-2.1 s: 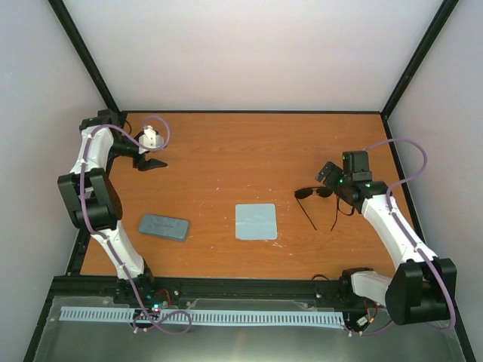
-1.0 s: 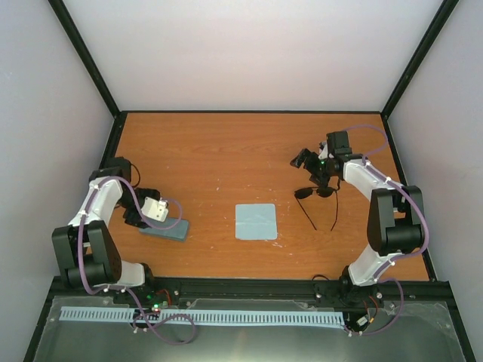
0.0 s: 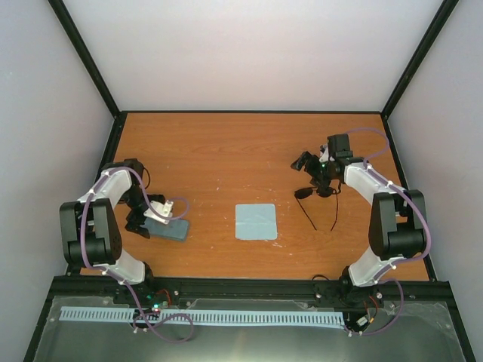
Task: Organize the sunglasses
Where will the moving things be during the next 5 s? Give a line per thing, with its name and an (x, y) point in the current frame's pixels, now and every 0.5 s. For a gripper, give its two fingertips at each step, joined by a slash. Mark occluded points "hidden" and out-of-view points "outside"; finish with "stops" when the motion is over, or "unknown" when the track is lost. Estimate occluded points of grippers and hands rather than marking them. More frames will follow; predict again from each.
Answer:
grey-blue glasses case with green lining: (164, 227) (164, 227) (165, 225) (168, 220) (169, 218) (169, 217) (169, 212) (170, 212) (171, 215) (172, 218) (178, 203)
robot's left gripper: (162, 215)/(148, 238) (165, 215)/(156, 238) (165, 214)/(159, 236) (167, 212)/(162, 231) (176, 198)/(174, 216) (171, 209)/(170, 228) (169, 204)/(169, 225) (168, 206)/(169, 225) (169, 208)/(170, 229) (169, 210)/(171, 230) (170, 212)/(171, 227)

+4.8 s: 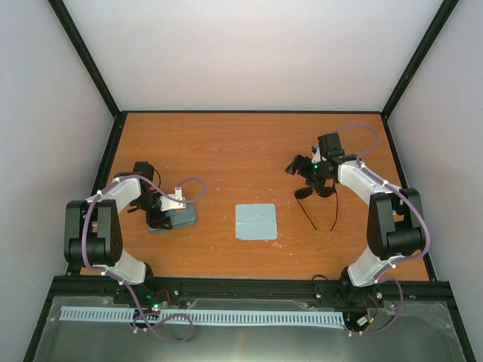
grey-blue glasses case with green lining: (172, 218) (189, 174) (204, 136) (207, 123) (209, 118) (213, 117) stops
robot's left gripper: (169, 212)/(171, 226) (182, 175)/(185, 190) (204, 134)/(204, 142) (208, 123)/(206, 126) (210, 120)/(207, 122) (216, 120)/(212, 122) stops
robot's right gripper: (286, 170)/(305, 183) (275, 161)/(290, 169) (235, 127)/(250, 130) (220, 117)/(235, 117) (214, 116)/(226, 114) (214, 120)/(217, 117) (215, 118)/(217, 117) (216, 116)/(219, 114) (226, 109)/(230, 108) (219, 107)/(222, 104) (217, 108)/(218, 107)

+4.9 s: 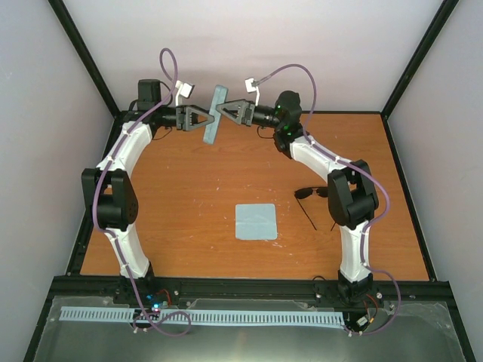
grey-blue glasses case with green lining: (216, 115) (214, 119) (213, 124) (214, 125) (215, 126) (219, 120) (223, 114) (224, 114) (225, 117) (229, 123) (229, 125)
robot's left gripper: (217, 118)/(214, 120) (216, 116)/(212, 118) (213, 118)/(211, 119) (214, 118)/(211, 120) (214, 120)/(210, 121) (207, 108)/(202, 111) (211, 107)/(210, 113) (216, 120)/(216, 125) (218, 128)/(217, 133) (218, 131)/(217, 136) (215, 124)/(215, 135)
robot's right gripper: (217, 108)/(219, 107) (216, 113)/(218, 111) (215, 116)/(218, 115) (214, 116)/(217, 115) (215, 118)/(219, 118) (221, 114)/(226, 114) (222, 106)/(229, 105) (223, 106)/(232, 108) (223, 111)/(231, 111) (230, 116)/(237, 117) (232, 118)/(239, 118)

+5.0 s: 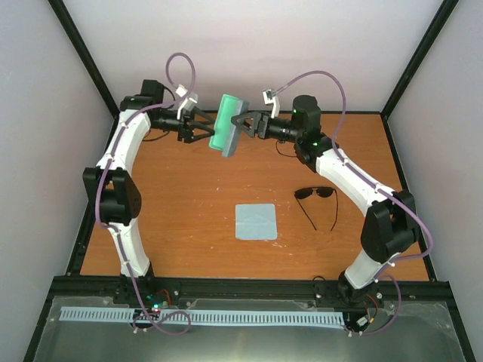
grey-blue glasses case with green lining: (229, 125) (227, 118) (225, 112) (221, 112) (222, 111) (226, 159) (241, 170) (240, 171) (240, 170) (240, 167) (240, 164)
robot's left gripper: (212, 121)/(213, 133) (201, 118)/(202, 130) (210, 123)/(209, 133) (212, 125)/(212, 126) (209, 119)/(210, 121) (205, 154)/(206, 157) (226, 155)/(226, 158) (225, 155)/(225, 159) (226, 155)/(226, 158) (226, 149)/(227, 161) (235, 129)/(238, 136)
robot's right gripper: (232, 120)/(240, 119) (232, 114)/(239, 112) (230, 109)/(236, 108) (227, 110)/(232, 107) (241, 120)/(258, 120) (297, 133)/(321, 143) (294, 136)/(318, 144) (293, 142)/(317, 150) (295, 142)/(319, 150) (294, 144)/(317, 152) (282, 167)/(292, 167)

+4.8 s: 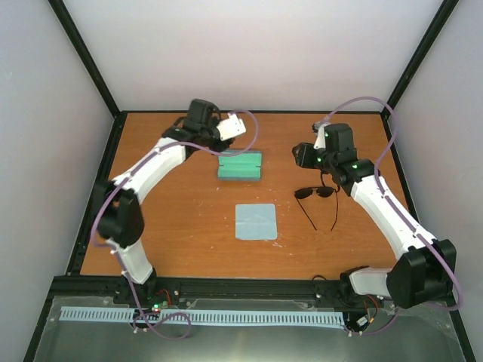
robot's left gripper: (231, 131)/(234, 140) (233, 177)/(234, 182) (230, 165)/(231, 168) (229, 169)/(231, 171) (230, 169)/(231, 171) (233, 164)/(234, 165) (229, 175)/(230, 176) (224, 175)/(228, 181) (224, 166)/(228, 173) (222, 190)/(224, 196) (223, 189)/(225, 195)
robot's right gripper: (294, 150)/(306, 151) (272, 198)/(283, 197) (269, 187)/(278, 187) (268, 181)/(277, 181) (268, 180)/(277, 180) (269, 180)/(278, 180) (270, 181)/(279, 181) (270, 184)/(278, 184) (271, 190)/(280, 189) (271, 210)/(280, 209) (269, 208)/(278, 207)

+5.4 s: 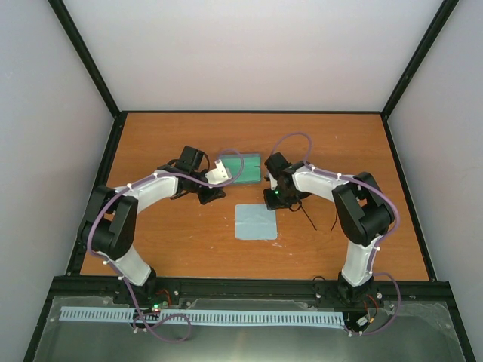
robot's left gripper: (223, 189)/(225, 196) (228, 189)/(230, 196) (233, 198)/(235, 207) (237, 202)/(239, 210) (238, 202)/(240, 208) (240, 205)/(241, 206) (240, 205)/(240, 206) (242, 199)/(242, 199) (242, 195)/(242, 195) (240, 200)/(240, 201) (238, 207)/(238, 208)
robot's right gripper: (268, 208)/(275, 207) (271, 208)/(272, 208) (272, 208)/(272, 208) (272, 208)/(272, 208) (272, 208)/(273, 208) (272, 208)/(273, 208) (272, 207)/(273, 207) (272, 204)/(273, 204) (275, 205)/(276, 205) (273, 208)/(274, 208) (271, 217)/(272, 217)

